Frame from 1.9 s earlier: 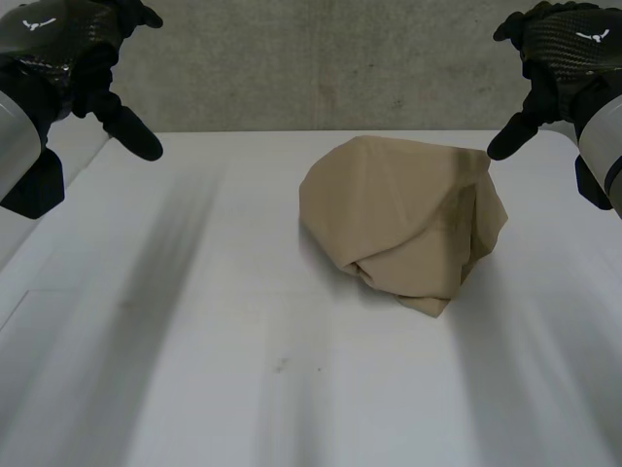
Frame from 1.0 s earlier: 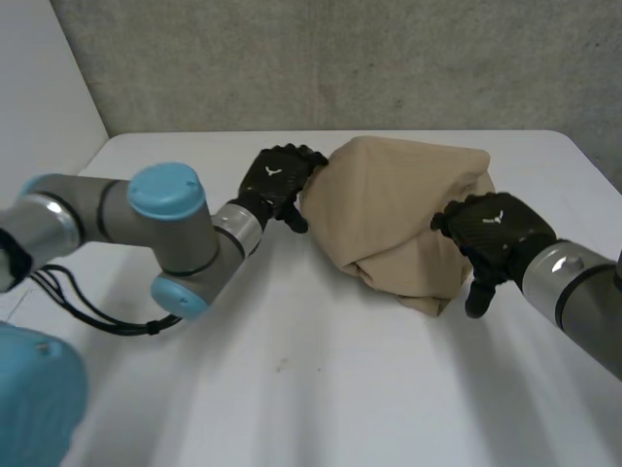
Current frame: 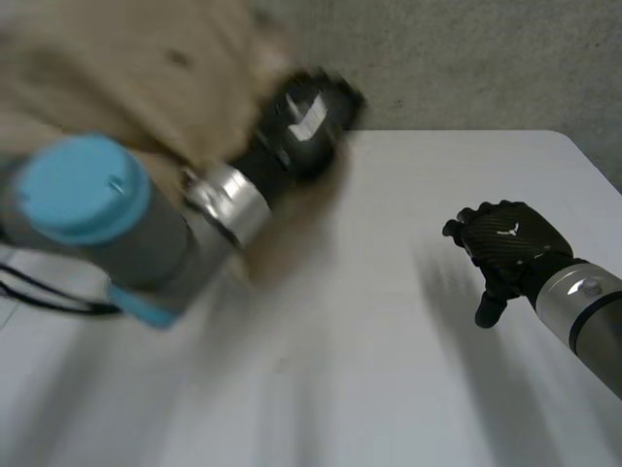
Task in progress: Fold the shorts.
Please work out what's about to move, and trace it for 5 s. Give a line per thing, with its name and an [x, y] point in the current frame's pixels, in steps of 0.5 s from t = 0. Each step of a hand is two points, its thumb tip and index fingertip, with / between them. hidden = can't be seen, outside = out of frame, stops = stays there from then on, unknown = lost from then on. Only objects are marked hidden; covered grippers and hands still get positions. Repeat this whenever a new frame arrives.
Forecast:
tan shorts: [170, 117] [317, 268] [347, 298] [345, 289] [341, 259] [325, 299] [322, 310] [321, 317] [318, 323] [332, 297] [328, 287]
left robot hand: [333, 161]/[361, 103] [306, 264]/[361, 187] [262, 369]/[299, 288] [263, 362]/[294, 291] [245, 216]/[265, 155] [221, 203]/[238, 145] [249, 293]/[269, 211] [292, 334]/[306, 245] [317, 311]/[317, 240] [283, 257]/[287, 215] [255, 270]/[266, 223]
right robot hand: [484, 322]/[446, 232] [495, 302]/[457, 210] [480, 365]/[419, 290] [459, 319]/[413, 272] [466, 190]/[433, 145] [439, 149]/[412, 104] [445, 224]/[405, 162] [439, 269]/[409, 224] [436, 288]/[413, 256] [453, 230]/[429, 192] [455, 252]/[425, 205]

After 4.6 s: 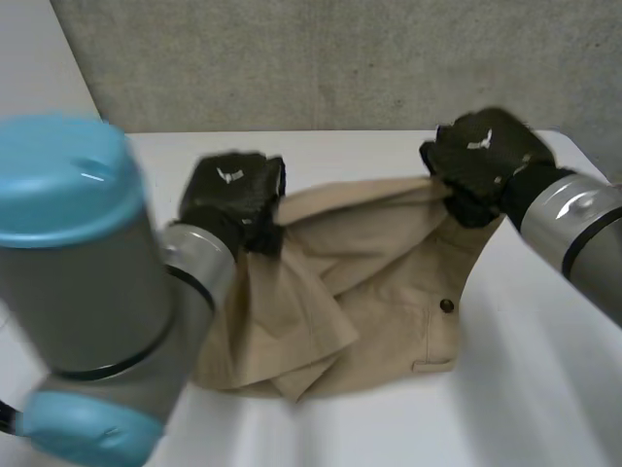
tan shorts: [335, 290] [326, 286] [316, 282] [306, 277] [306, 277] [306, 271] [306, 256] [287, 212] [317, 214] [322, 78] [330, 203]
left robot hand: [274, 245]/[279, 209] [250, 277]/[263, 227] [226, 308]/[248, 245] [202, 340]/[232, 263] [178, 381]/[199, 321] [180, 345]/[195, 302] [174, 306]/[188, 274] [136, 176]/[146, 141] [175, 140]/[183, 111] [176, 75]/[182, 50] [192, 260]/[206, 226]
right robot hand: [457, 214]/[433, 175] [455, 261]/[422, 212] [453, 309]/[411, 249] [451, 356]/[400, 286] [424, 370]/[384, 311] [420, 340]/[389, 296] [430, 303]/[405, 268] [473, 168]/[447, 130] [464, 142]/[444, 109] [478, 66]/[464, 38] [454, 265]/[431, 234]

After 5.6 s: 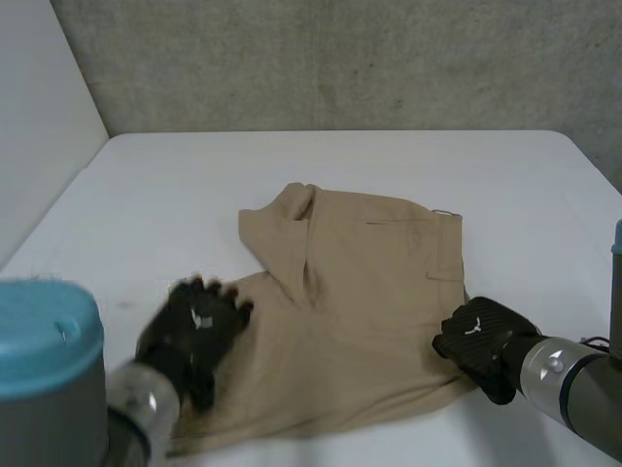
tan shorts: [321, 321] [321, 321] [321, 321] [320, 320] [318, 319] [316, 317] [316, 316] [317, 315] [320, 314] [329, 315] [337, 315]
left robot hand: [202, 404]/[248, 308] [258, 272]/[291, 220] [280, 257]/[312, 221] [259, 251]/[283, 225] [236, 261]/[253, 239] [215, 275]/[224, 256] [209, 348]/[229, 312] [203, 420]/[233, 367] [204, 444]/[239, 386] [217, 398]/[247, 348] [229, 351]/[255, 310]
right robot hand: [495, 396]/[442, 350] [489, 398]/[439, 350] [487, 399]/[437, 350] [487, 400]/[436, 350] [487, 405]/[436, 355] [487, 413]/[434, 362] [487, 397]/[442, 345] [487, 381]/[449, 328] [488, 371]/[453, 316] [492, 369]/[455, 312] [496, 367]/[456, 308]

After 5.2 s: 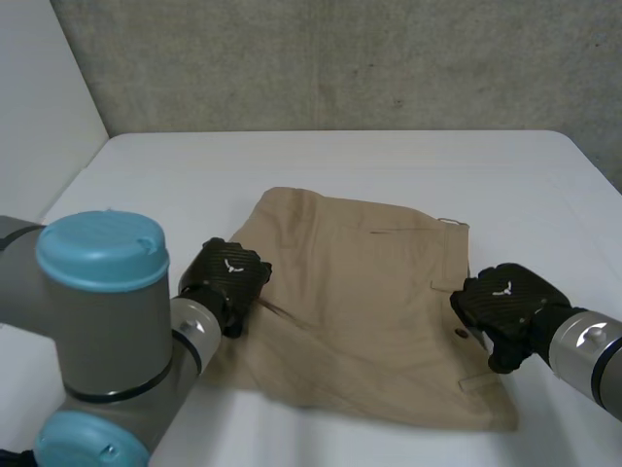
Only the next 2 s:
tan shorts: [340, 315] [338, 313] [335, 311] [338, 318] [355, 297]
left robot hand: [234, 333]/[259, 295] [224, 332]/[246, 295] [213, 331]/[234, 295] [180, 396]/[213, 350] [235, 264]/[256, 233]
right robot hand: [498, 366]/[457, 306] [491, 394]/[450, 334] [485, 423]/[444, 361] [525, 430]/[468, 372] [518, 315]/[488, 271]

